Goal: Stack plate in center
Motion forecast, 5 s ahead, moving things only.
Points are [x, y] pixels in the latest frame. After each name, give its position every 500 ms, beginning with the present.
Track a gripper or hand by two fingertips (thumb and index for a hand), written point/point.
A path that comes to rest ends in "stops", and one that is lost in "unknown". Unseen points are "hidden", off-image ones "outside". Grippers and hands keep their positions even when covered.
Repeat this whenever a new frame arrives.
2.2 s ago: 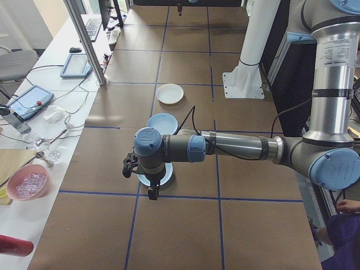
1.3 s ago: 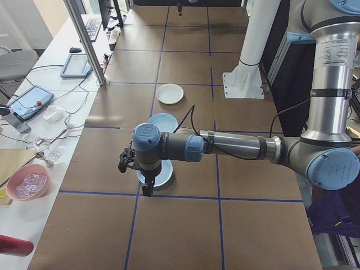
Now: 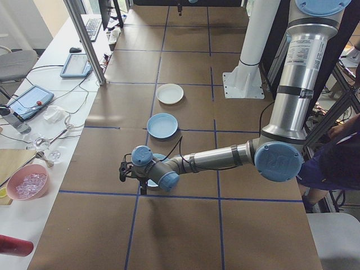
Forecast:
light blue plate: [155, 173] [155, 173] [154, 171] [153, 169] [146, 163] [142, 150] [143, 129] [148, 118] [155, 118] [159, 121] [163, 124]
left gripper: [143, 194]/[145, 185] [146, 195]/[147, 186] [146, 193]/[147, 186] [146, 191]/[147, 187] [138, 189]/[139, 185] [135, 177]/[136, 173] [136, 152]/[137, 148] [142, 138]/[144, 135] [150, 136]/[151, 133] [154, 137]/[155, 133] [158, 137]/[159, 132]
human hand: [330, 131]/[327, 136] [329, 130]/[327, 135] outside outside outside [325, 185]/[322, 177] outside outside [312, 173]/[308, 176] [311, 175]/[307, 179] [311, 176]/[307, 181]

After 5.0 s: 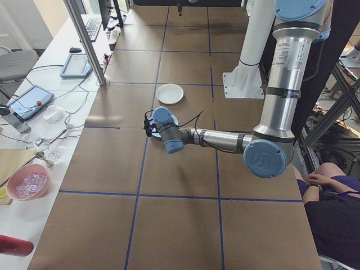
white plate: [169, 93] [169, 93] [169, 93] [169, 93] [169, 93] [169, 93] [168, 92] [167, 90] [165, 100] [163, 109] [162, 117]
left gripper: [158, 138]/[159, 133] [164, 126]/[163, 121] [169, 114]/[168, 109] [173, 106]/[170, 101] [172, 106]/[170, 101] [172, 105]/[170, 101] [171, 103]/[170, 100] [169, 101]/[168, 98] [168, 112]/[167, 109] [166, 123]/[165, 119] [164, 131]/[163, 127]
human hand: [310, 176]/[307, 181] [311, 176]/[307, 181] [311, 177]/[307, 181] [311, 178]/[308, 180] [311, 179]/[311, 178] [310, 180]/[313, 176] stops

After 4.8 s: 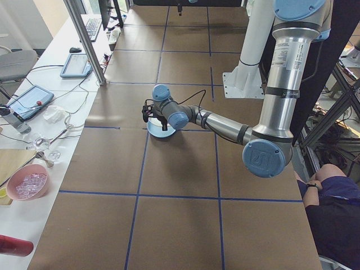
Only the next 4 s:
white plate: [162, 116] [162, 119] [162, 122] stops
left gripper: [165, 130]/[164, 127] [162, 133]/[162, 128] [159, 136]/[159, 129] [152, 146]/[153, 138] [146, 170]/[148, 162] [144, 203]/[146, 193] [145, 206]/[147, 197] stops
human hand: [309, 181]/[313, 175] [310, 181]/[314, 175] [310, 181]/[314, 175] [317, 181]/[316, 177] outside outside outside outside outside

